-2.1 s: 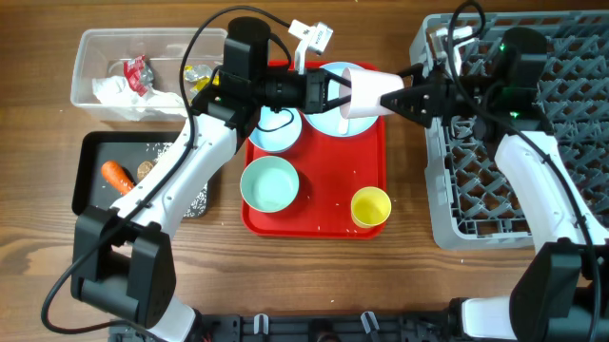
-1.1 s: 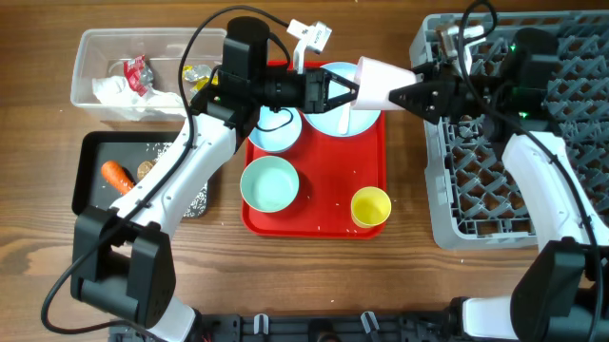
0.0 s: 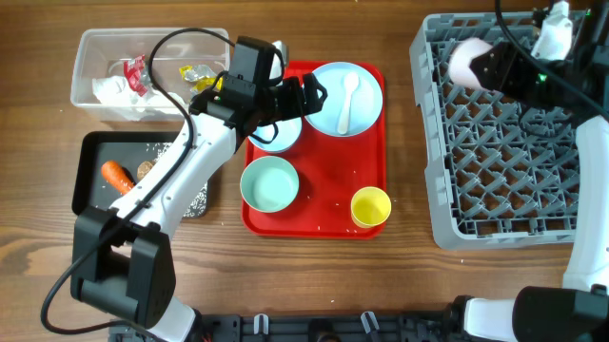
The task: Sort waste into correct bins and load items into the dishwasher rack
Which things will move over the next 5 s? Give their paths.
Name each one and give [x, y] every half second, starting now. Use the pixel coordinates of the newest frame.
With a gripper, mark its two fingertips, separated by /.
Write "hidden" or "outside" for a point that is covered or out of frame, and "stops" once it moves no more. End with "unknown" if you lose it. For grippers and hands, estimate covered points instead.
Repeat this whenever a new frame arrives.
pale pink cup: [471, 65] [559, 164] [537, 203] [533, 203] [529, 203] stops
yellow cup: [370, 207] [370, 207] [370, 207] [370, 207] [370, 207] [372, 199] [383, 156] [391, 115] [392, 97] [393, 93] [391, 90]
robot's left gripper: [287, 103]/[325, 94] [277, 117]/[315, 106] [275, 131]/[313, 121] [273, 131]/[313, 122] [344, 165]/[378, 192] [350, 190]/[352, 191] [370, 153]/[370, 153] [367, 105]/[367, 105] [378, 90]/[378, 90] stops
robot's right gripper: [475, 66]/[502, 77] [557, 151]/[586, 175] [532, 188]/[559, 211] [521, 187]/[561, 222] [525, 119]/[575, 149] [526, 117]/[576, 147] [509, 109]/[555, 135] [434, 128]/[447, 120] [414, 113]/[423, 92] [397, 106]/[400, 92] [396, 104]/[397, 92]

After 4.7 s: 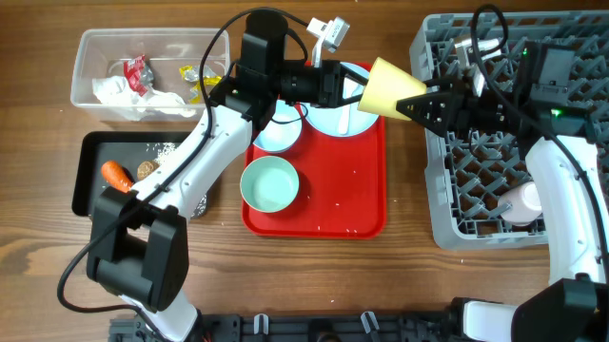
yellow cup: [393, 91] [388, 90] [407, 81] [465, 87] [550, 135] [594, 187] [590, 202] [584, 211] stops
robot's left gripper: [378, 92]/[378, 92] [376, 91]/[376, 91] [377, 95]/[381, 94] [361, 104]/[374, 100] [288, 118]/[329, 107] [279, 120]/[321, 109] [276, 120]/[319, 110] [278, 119]/[320, 108] [264, 114]/[311, 117] [226, 126]/[274, 124] [214, 121]/[259, 116]
robot's right gripper: [398, 104]/[400, 93] [396, 104]/[397, 91] [405, 94]/[409, 84] [459, 82]/[471, 86] [555, 126]/[580, 148] outside [593, 184]/outside [573, 155]/outside [434, 82]/[482, 94] [340, 89]/[380, 91] [316, 84]/[343, 89]

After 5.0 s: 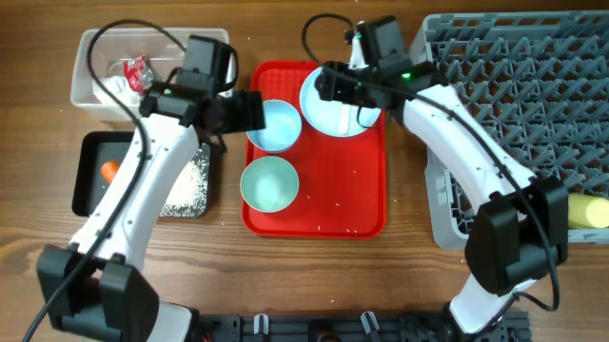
light blue bowl: [274, 125] [274, 125] [275, 124] [275, 123] [307, 96] [403, 55] [469, 60] [492, 57] [489, 51] stops
robot's left gripper: [214, 121]/[259, 116] [280, 125]/[308, 130] [243, 120]/[269, 117] [202, 109]/[236, 99] [195, 111]/[243, 97] stops
robot's right gripper: [316, 84]/[343, 89] [359, 82]/[384, 91] [321, 86]/[347, 91] [294, 121]/[307, 123] [318, 113]/[318, 113] [531, 27]/[531, 27] [509, 38]/[509, 38] [485, 47]/[485, 47] [457, 61]/[474, 47] [494, 4]/[549, 24] [509, 65]/[529, 82]

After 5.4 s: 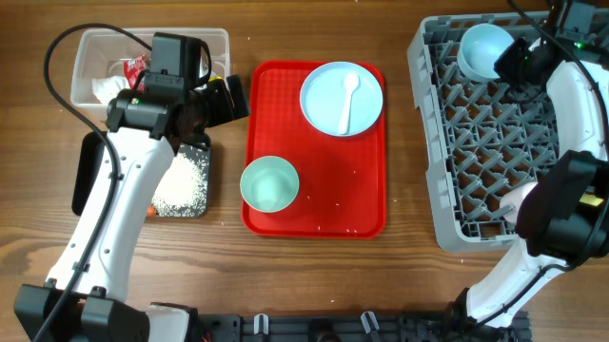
light blue bowl: [486, 52] [492, 59] [500, 67] [491, 68] [490, 68] [489, 67] [470, 84] [455, 92] stops
mint green bowl: [269, 183] [269, 183] [269, 183] [269, 183] [269, 183] [269, 183] [269, 183] [269, 183] [269, 183] [304, 174] [409, 145]
robot's left gripper: [195, 111]/[243, 98] [195, 112]/[243, 98] [195, 112]/[243, 98] [195, 112]/[243, 98] [195, 112]/[243, 98] [195, 111]/[243, 98] [195, 112]/[243, 98] [195, 112]/[243, 98] [193, 106]/[241, 92] [158, 113]/[203, 90] [158, 114]/[203, 90]
robot's right gripper: [505, 70]/[509, 74] [517, 81]/[517, 81] [511, 56]/[511, 56] [490, 55]/[491, 55] [485, 48]/[485, 48] [490, 50]/[491, 50] [461, 74]/[481, 51] [402, 62]/[448, 33] [294, 139]/[333, 140] [294, 186]/[306, 189] [435, 147]/[436, 147]

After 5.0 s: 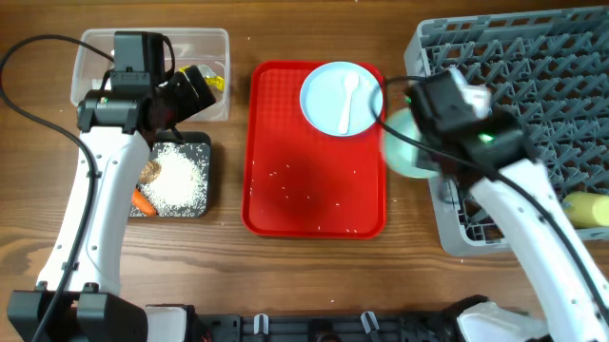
mint green bowl: [416, 143] [520, 133] [514, 136] hidden [473, 166] [471, 163] [471, 163] [471, 163] [471, 163] hidden [471, 163]
white plastic spoon: [347, 102] [347, 102] [347, 102] [347, 102] [347, 102] [347, 102] [347, 102] [347, 102] [350, 100] [384, 102] [526, 126]
robot's right gripper: [457, 149]/[457, 149] [531, 134]/[531, 134] [524, 134]/[524, 133] [500, 154]/[516, 149] [453, 161]/[504, 148] [380, 68]/[429, 63] [342, 73]/[371, 76] [335, 86]/[356, 88] [344, 85]/[345, 85] [369, 63]/[370, 63] [558, 105]/[559, 106]

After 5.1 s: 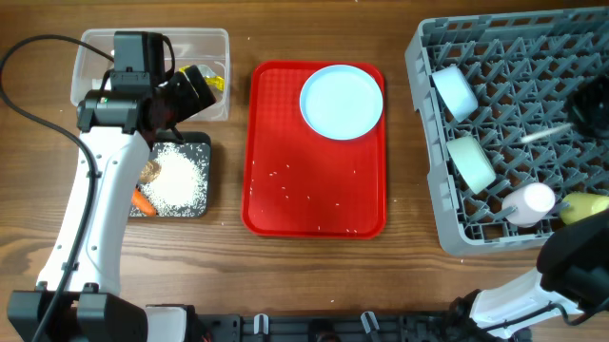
white plastic spoon: [554, 131] [547, 159] [542, 173] [540, 175] hidden hidden [540, 175] hidden hidden hidden [540, 175]
light blue plate: [341, 102] [341, 102] [341, 102] [341, 102] [341, 102] [340, 101] [338, 100] [368, 82] [419, 53] [497, 45] [573, 49]
robot's right gripper: [572, 121]/[573, 122] [582, 158]/[582, 159] [561, 151]/[580, 177] [583, 108]/outside [461, 75]/[497, 87] [368, 112]/[385, 120] [361, 125]/[371, 129] [370, 117]/[371, 117] [429, 57]/[429, 57] outside outside

